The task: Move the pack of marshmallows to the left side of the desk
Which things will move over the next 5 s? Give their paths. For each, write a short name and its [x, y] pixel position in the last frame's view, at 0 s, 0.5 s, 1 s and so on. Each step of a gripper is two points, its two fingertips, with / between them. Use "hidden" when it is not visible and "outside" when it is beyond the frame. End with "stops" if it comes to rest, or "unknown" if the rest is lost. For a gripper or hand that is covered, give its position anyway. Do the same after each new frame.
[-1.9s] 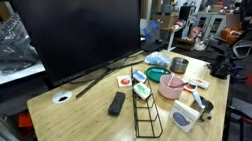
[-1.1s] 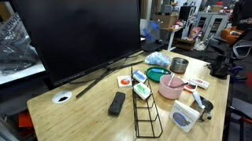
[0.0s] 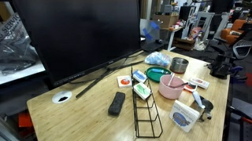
gripper: [211, 37]/[210, 39] [208, 39]/[205, 42] [201, 43]/[196, 46] [199, 42]/[195, 45] [182, 44]/[177, 48] [173, 50]/[167, 53] [169, 55]/[163, 60] [168, 57]/[163, 62] [166, 59]/[161, 64] [164, 59]/[160, 62] [163, 61]/[162, 61]

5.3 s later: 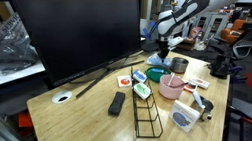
blue marshmallow pack: [159, 60] [159, 57] [158, 50] [153, 42] [151, 45] [151, 50] [152, 50] [150, 52] [129, 58] [111, 72] [102, 87]
gripper: [163, 62]/[163, 62] [163, 55]/[163, 55] [160, 45]/[160, 45] [156, 36]/[156, 36] [152, 34]/[152, 34] [154, 41]/[154, 41] [156, 42]/[156, 42] [155, 43]/[155, 43] [134, 45]/[134, 45] [115, 63]/[115, 63] [106, 78]/[106, 78]

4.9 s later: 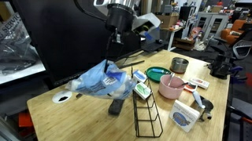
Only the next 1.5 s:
blue marshmallow pack: [102, 82] [102, 98] [106, 109] [109, 124]
black eraser: [117, 103] [116, 103] [118, 101] [122, 98]
gripper: [107, 73]/[107, 73] [104, 89]/[104, 89] [105, 93]/[106, 95] [107, 72]/[110, 73]

